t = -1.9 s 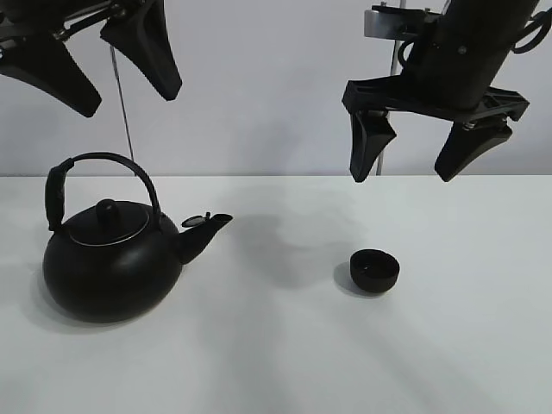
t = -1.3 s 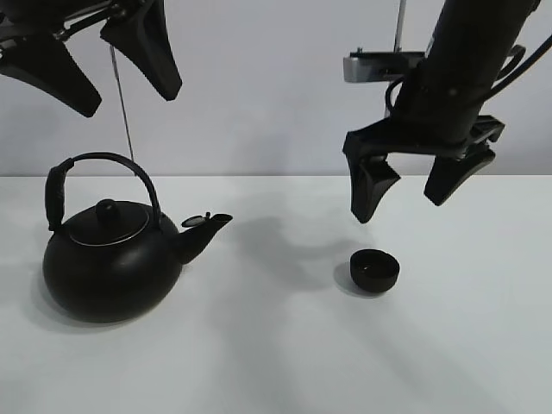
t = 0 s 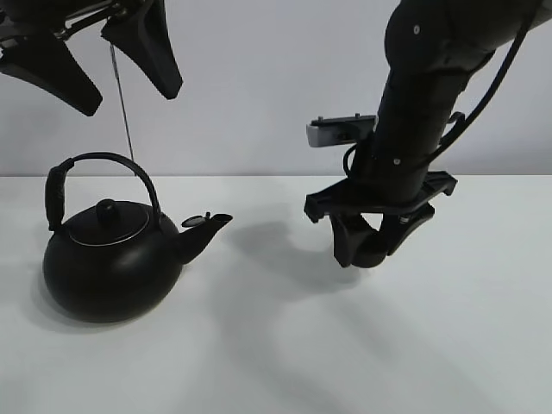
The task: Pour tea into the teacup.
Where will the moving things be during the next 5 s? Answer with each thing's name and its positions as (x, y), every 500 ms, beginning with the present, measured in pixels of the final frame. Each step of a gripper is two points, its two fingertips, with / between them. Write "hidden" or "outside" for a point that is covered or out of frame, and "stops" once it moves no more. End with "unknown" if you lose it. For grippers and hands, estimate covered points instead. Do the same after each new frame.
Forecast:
small black teacup: (363, 248) (327, 254) (291, 261) (285, 270) stops
left gripper: (91, 115)/(171, 98) (91, 115)/(171, 98) (91, 115)/(171, 98) (91, 115)/(171, 98) (91, 115)/(171, 98) (91, 115)/(171, 98) (91, 115)/(171, 98) (91, 115)/(171, 98) (89, 109)/(168, 95) (75, 97)/(148, 88) (59, 169)/(110, 138)
right gripper: (344, 267)/(388, 254) (309, 275)/(352, 260) (273, 284)/(317, 265) (267, 294)/(312, 274) (268, 289)/(321, 267) (285, 244)/(364, 221) (302, 177)/(387, 177) (315, 124)/(406, 141) (314, 123)/(405, 141) (312, 118)/(403, 136) (303, 93)/(389, 114)

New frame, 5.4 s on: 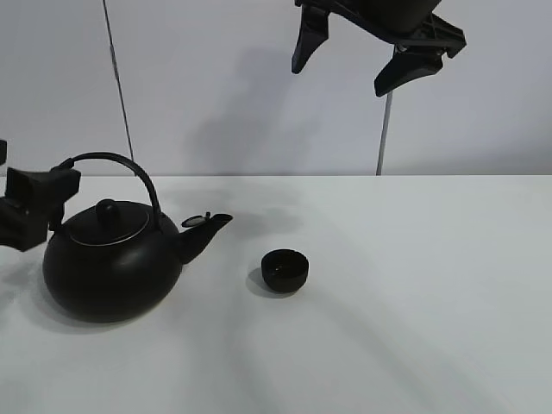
black teapot: (120, 248) (120, 248) (120, 248) (120, 248) (119, 248) (123, 247) (150, 234) (176, 222) (197, 212) (191, 216) (189, 216)
left gripper: (47, 226)/(79, 178) (67, 222)/(94, 177) (83, 222)/(105, 182) (93, 230)/(108, 195) (96, 231)/(97, 195) (105, 229)/(94, 191) (136, 214)/(128, 175) (167, 198)/(162, 158) (193, 187)/(190, 145) (191, 193)/(189, 148) (190, 195)/(190, 148)
right gripper: (295, 72)/(379, 96) (293, 64)/(375, 88) (292, 59)/(373, 84) stops

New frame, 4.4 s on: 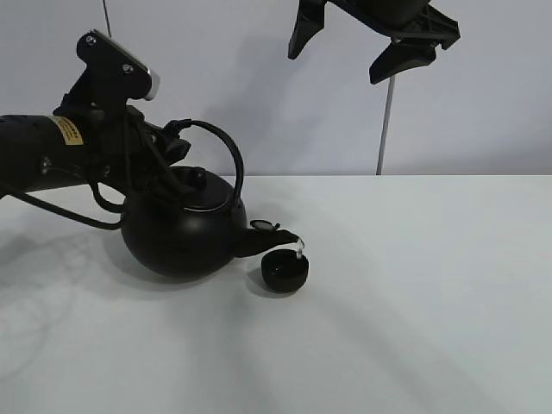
black teapot: (191, 216) (190, 216) (188, 211) (161, 215) (144, 237) (141, 245) (141, 248) stops
left gripper: (191, 193)/(189, 148) (190, 195)/(190, 148) (187, 186)/(181, 145) (151, 190)/(137, 157) (133, 209)/(114, 180) (127, 212)/(115, 184) (123, 212)/(120, 183) (107, 199)/(122, 171) (76, 170)/(121, 142) (79, 139)/(138, 116) (88, 107)/(158, 90)

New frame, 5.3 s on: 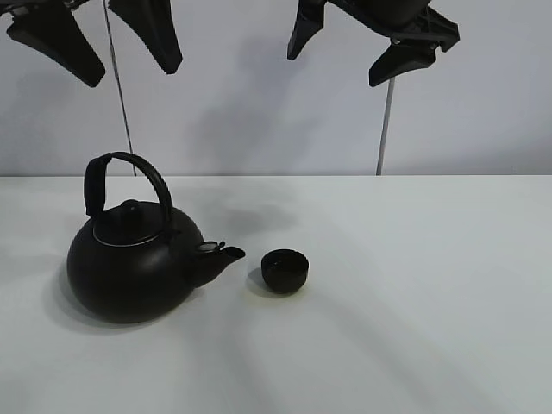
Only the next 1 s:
left gripper: (94, 86)/(172, 73) (96, 105)/(177, 85) (93, 116)/(174, 97)
right gripper: (290, 59)/(372, 85) (292, 102)/(381, 132) (308, 122)/(400, 143)

